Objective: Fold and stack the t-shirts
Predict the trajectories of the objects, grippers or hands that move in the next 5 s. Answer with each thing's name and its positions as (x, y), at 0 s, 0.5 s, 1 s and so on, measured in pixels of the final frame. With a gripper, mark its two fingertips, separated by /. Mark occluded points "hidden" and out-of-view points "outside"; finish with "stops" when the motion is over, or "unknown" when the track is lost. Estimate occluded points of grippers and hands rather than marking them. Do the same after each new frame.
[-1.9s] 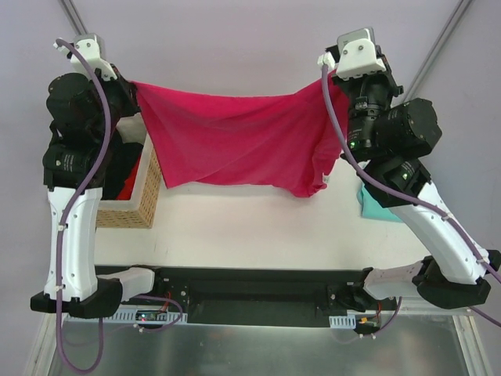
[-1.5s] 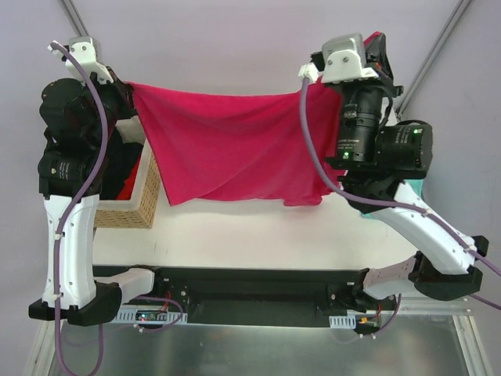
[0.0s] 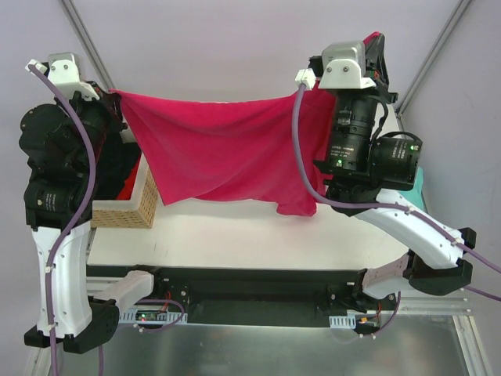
magenta t-shirt: (243, 146) (242, 147) (243, 147) (244, 150) (243, 151) (240, 153) (236, 155) (233, 157) (230, 159) (228, 164) (223, 171)
robot's left gripper: (115, 91)/(116, 91) (114, 92)/(115, 92) (113, 94)/(114, 94) (108, 97)/(110, 97) (104, 98)/(106, 98) (107, 102)/(109, 102) (112, 101)/(113, 101) (113, 107)/(114, 107) (106, 111)/(108, 111) (100, 116)/(101, 116) (103, 126)/(104, 126)
robot's right gripper: (379, 33)/(379, 33) (376, 35)/(376, 35) (371, 38)/(371, 38) (376, 38)/(376, 38) (383, 39)/(383, 39) (382, 40)/(382, 40) (370, 44)/(370, 44) (357, 47)/(357, 47) (355, 49)/(355, 49) (351, 55)/(351, 55) (331, 62)/(331, 62)

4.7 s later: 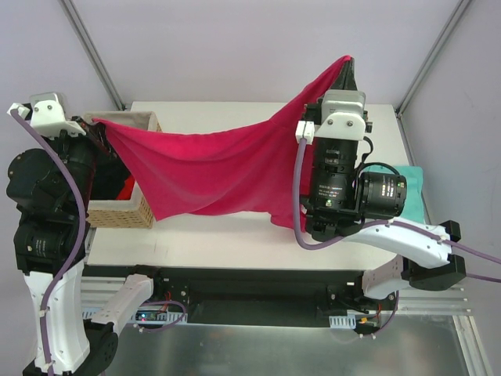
magenta t-shirt: (228, 166) (220, 173) (220, 174) (222, 178) (232, 170) (236, 167) (239, 166) (241, 163) (242, 162) (243, 165) (247, 172)
robot's left gripper: (99, 119)/(101, 119) (102, 132)/(104, 131) (103, 137)/(105, 137) (114, 138)/(116, 138) (128, 129)/(129, 129) (135, 122)/(136, 122) (147, 122)/(148, 122) (159, 108)/(160, 108) (171, 104)/(172, 104) (179, 110)/(180, 110) (167, 111)/(193, 111)
robot's right gripper: (349, 56)/(349, 56) (330, 64)/(330, 64) (329, 65)/(329, 65) (317, 72)/(317, 72) (332, 67)/(332, 67) (332, 69)/(332, 69) (330, 74)/(330, 74) (334, 75)/(334, 75) (331, 79)/(331, 79) (325, 95)/(325, 95) (323, 100)/(333, 94)

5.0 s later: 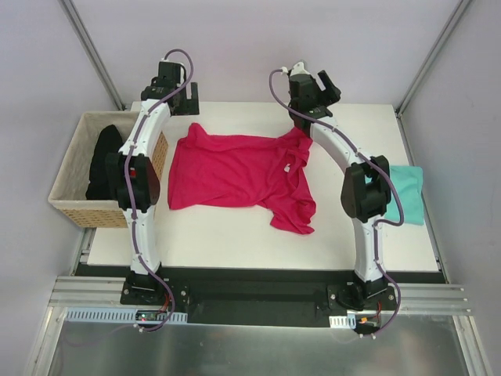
robot's left gripper: (166, 112)/(193, 111) (168, 119)/(193, 117) (183, 142)/(206, 142) (183, 147)/(206, 147) (185, 147)/(208, 147) (183, 146)/(205, 146) (180, 148)/(203, 148) (179, 146)/(201, 145) (180, 143)/(202, 144) (180, 143)/(202, 143) (181, 139)/(203, 139)
robot's right gripper: (319, 102)/(339, 91) (335, 97)/(338, 95) (336, 121)/(343, 119) (312, 158)/(317, 157) (279, 174)/(285, 173) (282, 180)/(289, 180) (285, 181)/(293, 181) (288, 183)/(288, 183) (296, 176)/(296, 176) (312, 172)/(312, 172) (328, 175)/(328, 175)

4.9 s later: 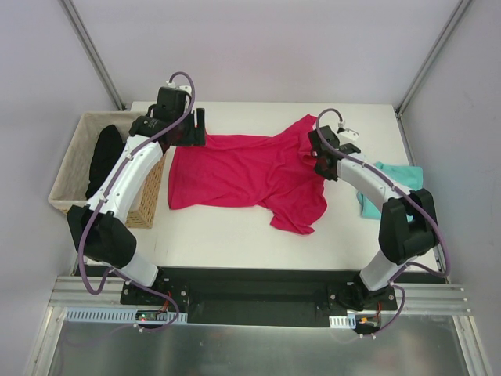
magenta t-shirt: (253, 174) (254, 174) (254, 174) (254, 174) (254, 174) (254, 174) (256, 174) (257, 173) (260, 173) (269, 170) (269, 170)
robot's left gripper: (181, 139)/(203, 139) (181, 139)/(203, 139) (181, 139)/(203, 139) (176, 140)/(199, 140) (176, 141)/(198, 142) (174, 142)/(197, 143) (174, 142)/(197, 143) (175, 142)/(197, 143) (174, 142)/(196, 143) (174, 141)/(196, 142) (190, 151)/(191, 151)
robot's right gripper: (327, 173)/(327, 173) (330, 178)/(331, 179) (324, 157)/(337, 163) (304, 155)/(315, 158) (305, 158)/(316, 162) (306, 158)/(312, 160) (312, 160)/(312, 160) (332, 158)/(332, 158) (343, 144)/(343, 144) (342, 148)/(351, 153) (333, 147)/(333, 147)

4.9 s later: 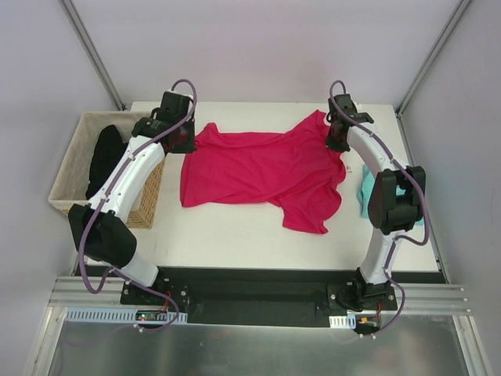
robot's left gripper: (189, 149)/(191, 149) (195, 167)/(197, 167) (189, 200)/(194, 200) (185, 203)/(190, 203) (180, 196)/(185, 196) (182, 200)/(187, 199) (185, 200)/(186, 200) (180, 186)/(181, 186) (178, 174)/(179, 174) stops
robot's right gripper: (335, 150)/(336, 150) (330, 156)/(332, 157) (322, 160)/(328, 161) (324, 154)/(332, 156) (325, 150)/(334, 152) (326, 147)/(334, 149) (329, 142)/(338, 145) (331, 171)/(336, 173) (322, 200)/(330, 202) (316, 221)/(328, 223) (315, 230)/(327, 232)

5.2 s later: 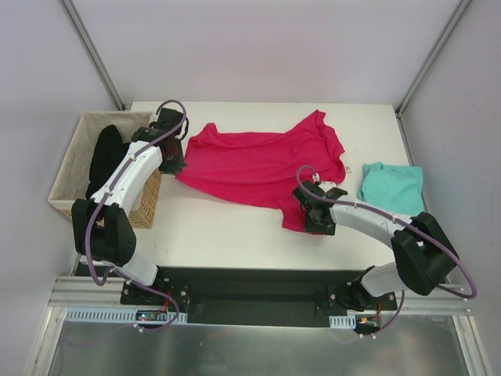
robot's left gripper: (174, 172)/(175, 172) (172, 171)/(173, 171) (171, 168)/(172, 168) (171, 168)/(172, 168) (170, 171)/(171, 171) (168, 178)/(169, 178) (162, 178)/(173, 177) (163, 183)/(173, 182) (168, 201)/(173, 200) (171, 204)/(178, 204) (175, 201)/(182, 200)
robot's right gripper: (312, 231)/(325, 233) (314, 231)/(314, 231) (319, 232)/(319, 232) (322, 233)/(322, 233) (323, 235)/(323, 235) (316, 232)/(327, 232) (311, 210)/(322, 211) (315, 198)/(326, 200) (313, 198)/(325, 199) (315, 197)/(327, 199) (323, 194)/(335, 196)

